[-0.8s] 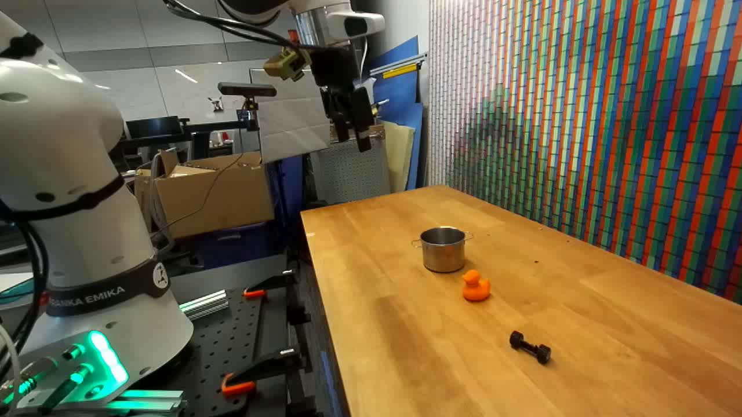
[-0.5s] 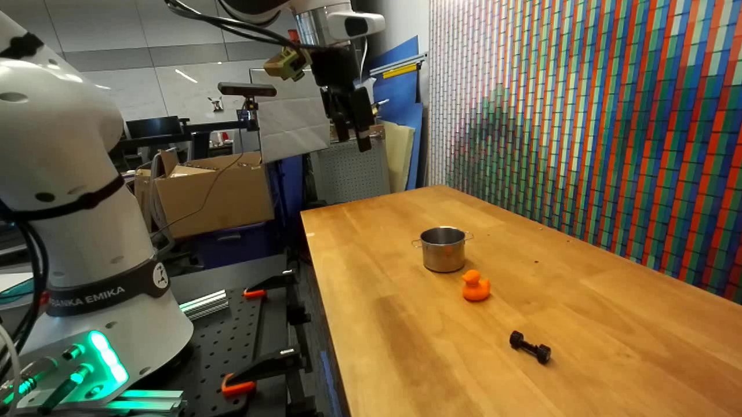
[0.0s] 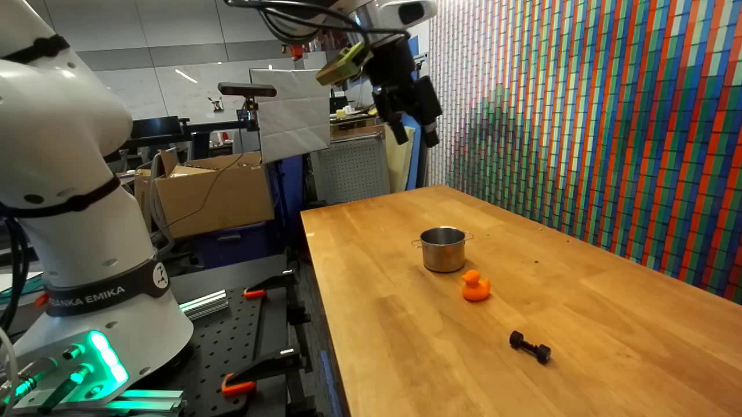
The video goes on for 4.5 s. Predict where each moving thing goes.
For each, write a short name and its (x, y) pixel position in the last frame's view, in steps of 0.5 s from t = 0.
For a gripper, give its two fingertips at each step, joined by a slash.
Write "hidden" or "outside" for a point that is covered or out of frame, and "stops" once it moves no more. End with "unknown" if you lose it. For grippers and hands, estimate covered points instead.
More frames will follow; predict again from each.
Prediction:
orange rubber duck: (475, 287) (475, 287) (475, 287) (475, 287) (475, 287) (481, 292) (478, 246) (453, 207) (436, 242) (435, 251)
gripper: (434, 145)/(405, 143) (514, 199)/(474, 194) (487, 274)/(454, 258) (486, 284)/(457, 266) (492, 303)/(468, 285) (492, 307)/(480, 296) (490, 267)/(478, 257) (463, 218)/(453, 211) (449, 221)/(436, 211) (465, 207)/(442, 194)

